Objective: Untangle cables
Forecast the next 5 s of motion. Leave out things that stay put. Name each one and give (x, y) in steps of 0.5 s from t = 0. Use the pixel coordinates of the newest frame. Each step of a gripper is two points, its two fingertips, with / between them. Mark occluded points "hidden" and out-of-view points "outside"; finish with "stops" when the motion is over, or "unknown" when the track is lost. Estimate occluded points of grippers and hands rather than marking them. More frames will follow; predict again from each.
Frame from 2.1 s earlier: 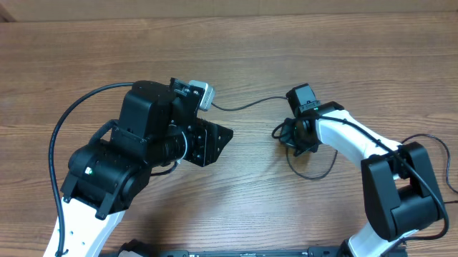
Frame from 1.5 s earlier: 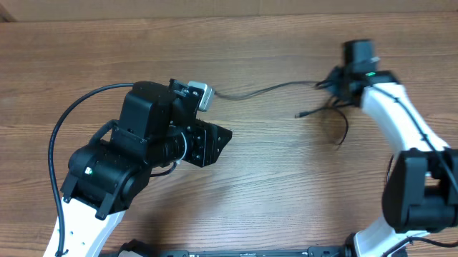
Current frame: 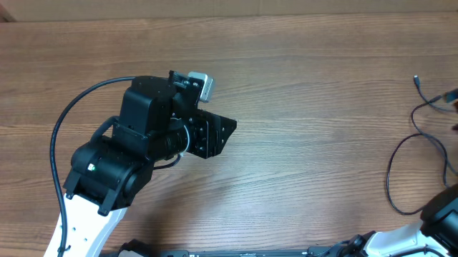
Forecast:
black cable with plugs: (437, 121) (437, 121) (437, 121) (437, 121) (437, 121) (438, 114) (440, 106) stops
looped thin black cable: (419, 172) (419, 172) (419, 172) (419, 172) (418, 171) (417, 168) hidden hidden (451, 153) (444, 148) hidden
robot's left gripper: (214, 118)/(235, 124) (218, 118)/(238, 124) (221, 120)/(241, 127) (222, 121)/(243, 128) (221, 121)/(244, 129) (219, 128)/(242, 135) (222, 130)/(245, 136) (226, 123)/(249, 127) (227, 123)/(249, 128) (224, 132)/(245, 139) (184, 111)/(204, 117)
robot's right gripper: (446, 99)/outside (413, 132)/(432, 167) (379, 163)/(401, 196) (385, 169)/(397, 187) (386, 173)/(391, 178) (430, 141)/(430, 141) outside outside outside outside (333, 54)/(374, 57)

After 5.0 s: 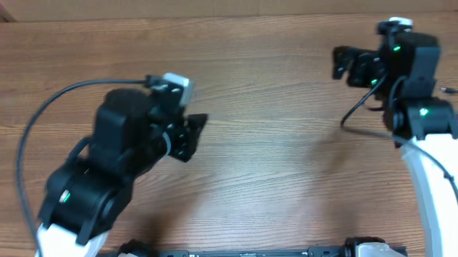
robot's left gripper: (184, 111)/(204, 117) (134, 150)/(152, 152) (140, 162)/(162, 163) (131, 161)/(175, 164) (138, 164)/(180, 167) (138, 168)/(180, 171) (138, 171)/(179, 174) stops
robot's right gripper: (333, 54)/(374, 57) (322, 101)/(368, 105) (363, 132)/(412, 148) (342, 121)/(384, 138) (314, 101)/(359, 93) (328, 100)/(374, 94) (326, 100)/(372, 94) (319, 105)/(361, 97) (324, 94)/(370, 89) (352, 129)/(393, 132) (340, 142)/(378, 141)

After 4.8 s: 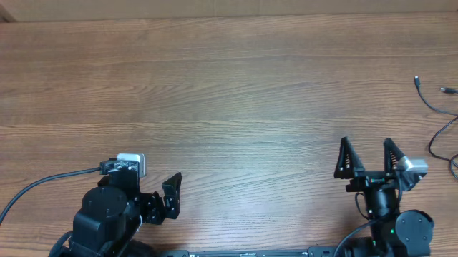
robot's left gripper: (138, 172)/(179, 175) (138, 172)/(179, 175) (138, 172)/(179, 175) (138, 172)/(179, 175) (138, 172)/(179, 175) (138, 172)/(179, 175) (138, 172)/(179, 175) (138, 172)/(179, 175) (121, 154)/(165, 154) (96, 141)/(140, 138) (76, 150)/(120, 137)
robot's right gripper: (345, 140)/(384, 140) (340, 139)/(378, 138) (344, 137)/(383, 134) (333, 142)/(368, 143) (329, 144)/(366, 143) stops

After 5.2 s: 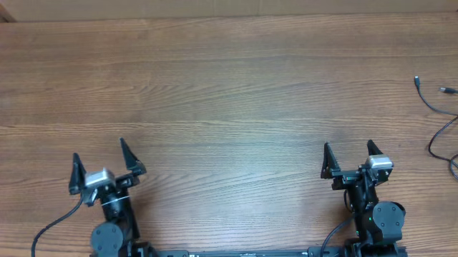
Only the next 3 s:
robot's left gripper: (80, 153)/(122, 139) (103, 156)/(143, 149) stops

